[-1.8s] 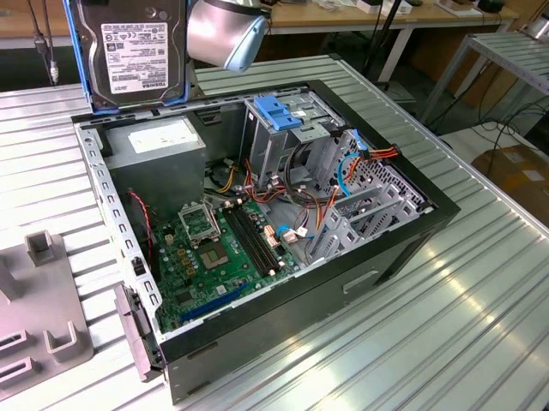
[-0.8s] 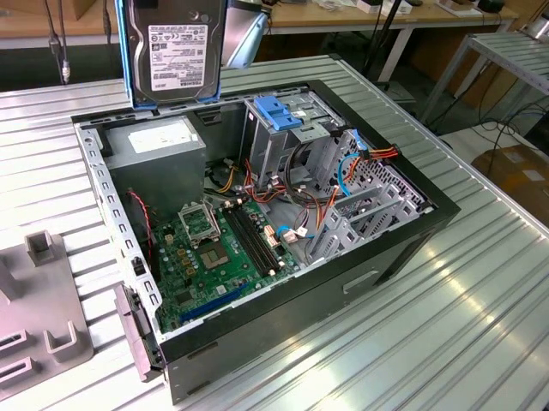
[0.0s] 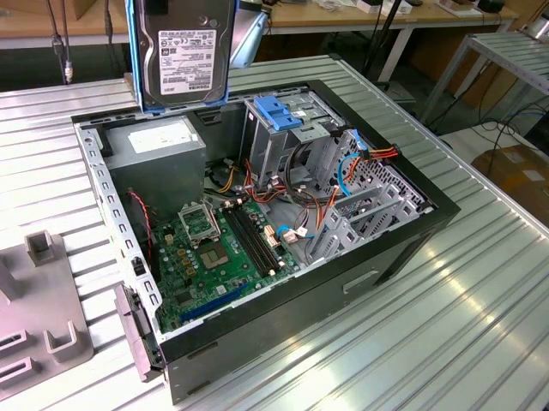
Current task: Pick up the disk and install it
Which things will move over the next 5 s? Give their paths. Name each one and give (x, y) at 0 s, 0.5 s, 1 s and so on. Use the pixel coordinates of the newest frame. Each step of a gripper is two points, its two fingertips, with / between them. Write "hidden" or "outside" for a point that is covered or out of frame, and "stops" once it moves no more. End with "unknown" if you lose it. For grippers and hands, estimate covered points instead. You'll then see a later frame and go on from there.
hard disk in blue caddy: (183, 43) (190, 46) (198, 50) (205, 53) (212, 57) (215, 58) (216, 59) (216, 59) (219, 62) (222, 65) (227, 71)
gripper: (148, 1)/(156, 14) (155, 5)/(163, 18) (162, 9)/(170, 23) (169, 13)/(178, 27) (177, 17)/(186, 31) (180, 18)/(189, 32) (180, 18)/(190, 32) (181, 18)/(190, 32) (182, 20)/(191, 34) (186, 25)/(196, 39) (192, 32)/(202, 47)

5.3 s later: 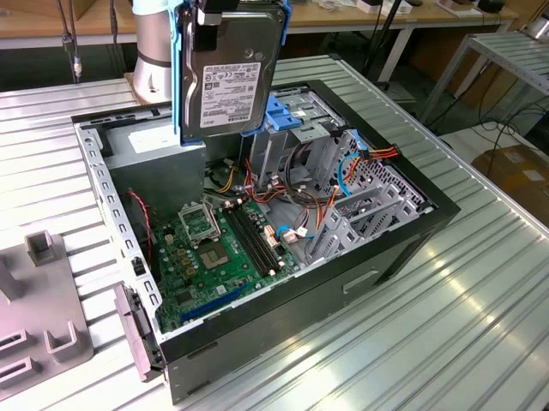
hard disk in blue caddy: (231, 75) (236, 82) (240, 88) (245, 94) (250, 100) (255, 105) (259, 110) (265, 116) (266, 116) (266, 116) (275, 115)
gripper: (194, 35)/(205, 51) (199, 41)/(210, 57) (204, 48)/(215, 64) (210, 55)/(221, 71) (215, 61)/(227, 78) (219, 66)/(231, 84) (223, 72)/(236, 90) (228, 77)/(242, 95) (229, 78)/(243, 96) (230, 78)/(243, 96) (236, 77)/(249, 95)

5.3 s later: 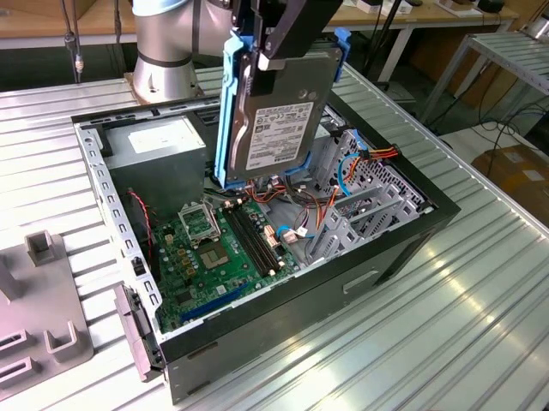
hard disk in blue caddy: (280, 115) (290, 113) (299, 112) (308, 111) (316, 113) (328, 115) (339, 117) (347, 120) (354, 124) (362, 130) (370, 135)
gripper: (244, 76)/(258, 94) (259, 74)/(274, 91) (272, 72)/(287, 89) (280, 72)/(295, 88) (288, 75)/(303, 92) (305, 78)/(321, 94) (316, 79)/(331, 96) (323, 84)/(339, 100) (330, 89)/(347, 105) (336, 93)/(353, 109) (344, 99)/(362, 116)

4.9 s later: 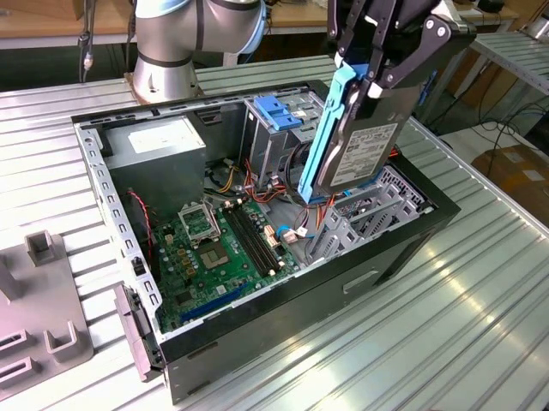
hard disk in blue caddy: (368, 134) (376, 135) (385, 136) (393, 136) (401, 137) (404, 136) (404, 136) (407, 136) (409, 136) (408, 137) (406, 139)
gripper: (342, 98)/(360, 115) (352, 103)/(370, 120) (364, 105)/(382, 121) (374, 104)/(392, 120) (383, 103)/(402, 119) (387, 103)/(405, 118) (387, 103)/(405, 118) (388, 102)/(406, 118) (394, 102)/(412, 117) (394, 104)/(413, 119) (392, 106)/(411, 121)

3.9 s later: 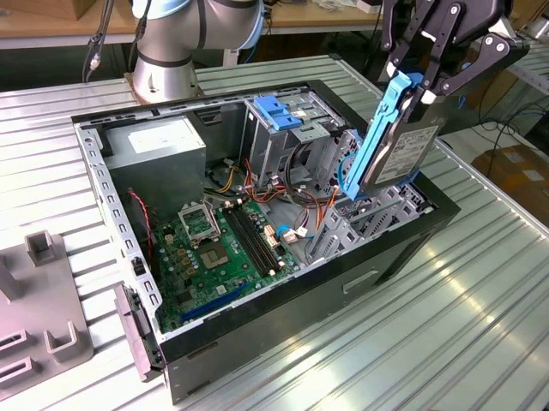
hard disk in blue caddy: (409, 135) (408, 137) (406, 139) (405, 141) (404, 142) (402, 143) (400, 144) (398, 147) (397, 150) (395, 154) (395, 156)
gripper: (393, 102)/(411, 118) (395, 104)/(413, 119) (393, 106)/(411, 120) (390, 109)/(408, 123) (388, 111)/(405, 126) (387, 113)/(404, 128) (384, 114)/(400, 128) (381, 118)/(397, 133) (379, 122)/(396, 136) (380, 124)/(396, 139) (380, 127)/(396, 141)

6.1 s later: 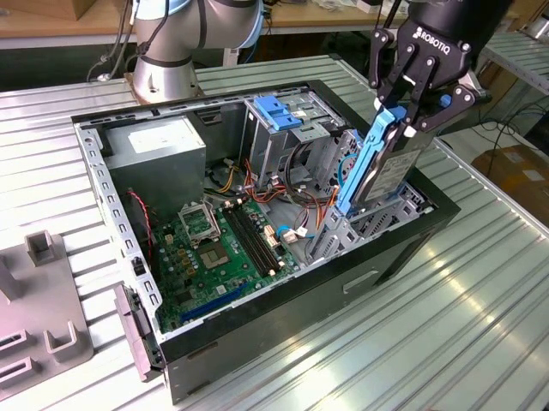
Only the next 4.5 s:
hard disk in blue caddy: (393, 160) (391, 164) (388, 170) (386, 172) (385, 174) (384, 177) (382, 179) (380, 182) (378, 186) (376, 189)
gripper: (379, 132)/(395, 146) (378, 134)/(394, 148) (375, 143)/(390, 157) (374, 145)/(389, 160) (373, 147)/(388, 161) (372, 149)/(387, 163) (370, 152)/(385, 166) (368, 156)/(382, 171) (366, 160)/(380, 174) (364, 163)/(378, 177)

